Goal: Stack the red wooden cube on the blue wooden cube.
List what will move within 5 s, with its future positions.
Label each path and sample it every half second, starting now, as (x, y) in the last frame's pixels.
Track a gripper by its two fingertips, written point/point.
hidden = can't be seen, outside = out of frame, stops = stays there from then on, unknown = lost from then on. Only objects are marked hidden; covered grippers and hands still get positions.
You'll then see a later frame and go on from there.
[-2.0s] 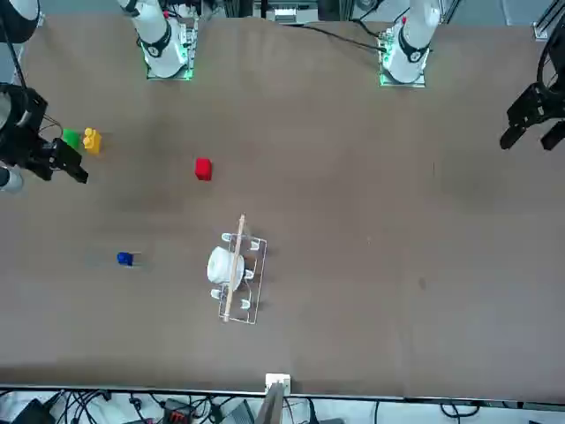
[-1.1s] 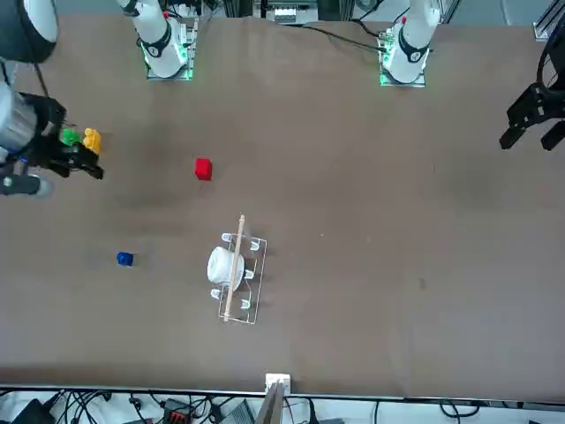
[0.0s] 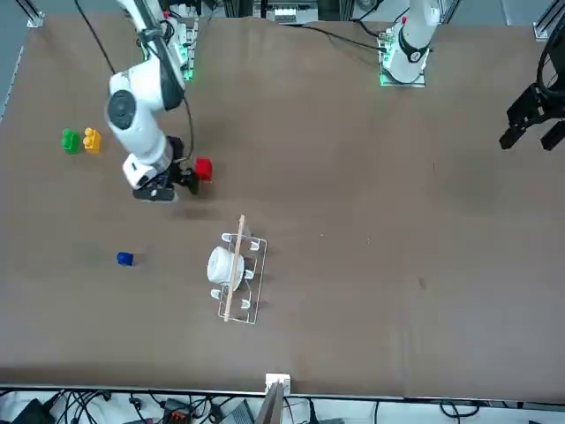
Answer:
red wooden cube: (203, 169) (203, 169) (203, 169) (203, 169) (203, 169) (203, 169) (203, 170) (199, 173) (182, 182) (165, 192) (144, 207)
left gripper: (195, 192)/(182, 183) (206, 186)/(197, 174) (209, 181)/(198, 174) (211, 179)/(196, 174) (213, 176)/(195, 172) (214, 173)/(195, 170) (213, 171)/(196, 170) (209, 173)/(192, 172) (192, 181)/(175, 182) (175, 189)/(158, 191) (155, 203)/(137, 207)

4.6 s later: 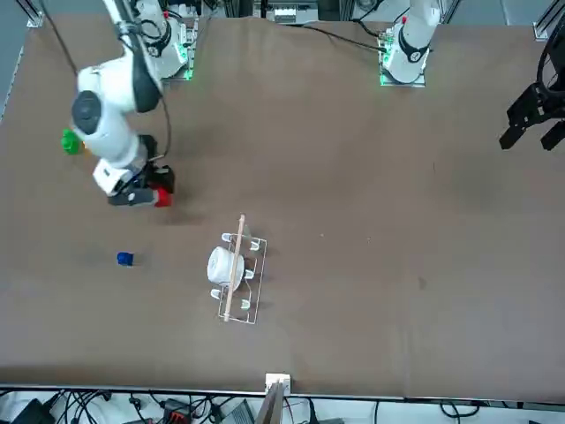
red wooden cube: (161, 194) (139, 211) (117, 228) (106, 242) (108, 252) (114, 255) stops
left gripper: (171, 191)/(154, 193) (150, 207)/(132, 211) (128, 223)/(110, 229) (118, 236)/(99, 245) (120, 246)/(101, 255) (125, 249)/(106, 258) stops

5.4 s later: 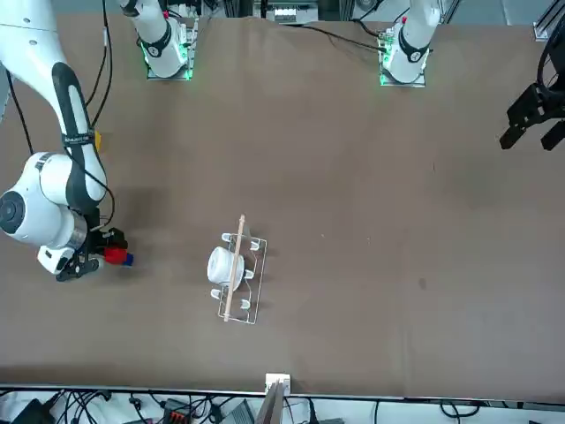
left gripper: (126, 246)/(108, 255) (126, 246)/(108, 255) (126, 246)/(108, 255) (126, 248)/(108, 257) (127, 249)/(107, 257) (128, 250)/(106, 257) (129, 250)/(106, 257) (130, 250)/(104, 257) (126, 251)/(101, 259) (112, 242)/(85, 252) (94, 215)/(64, 224)

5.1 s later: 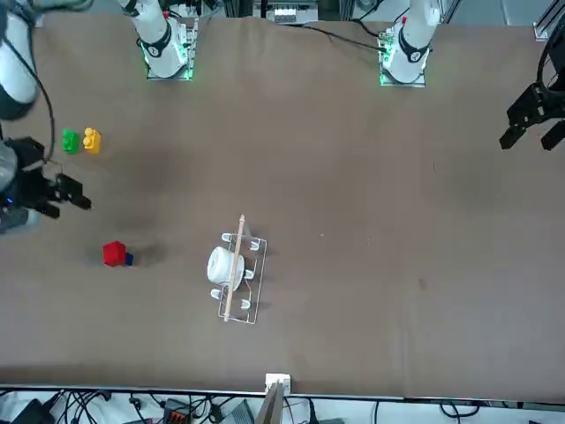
left gripper: (90, 207)/(58, 216) (84, 185)/(49, 185) (73, 164)/(38, 157) (78, 163)/(41, 158) (82, 163)/(46, 159) (87, 163)/(50, 159) (86, 163)/(50, 159) (88, 165)/(53, 161) (93, 173)/(59, 170) (99, 187)/(66, 185) (104, 200)/(73, 201)

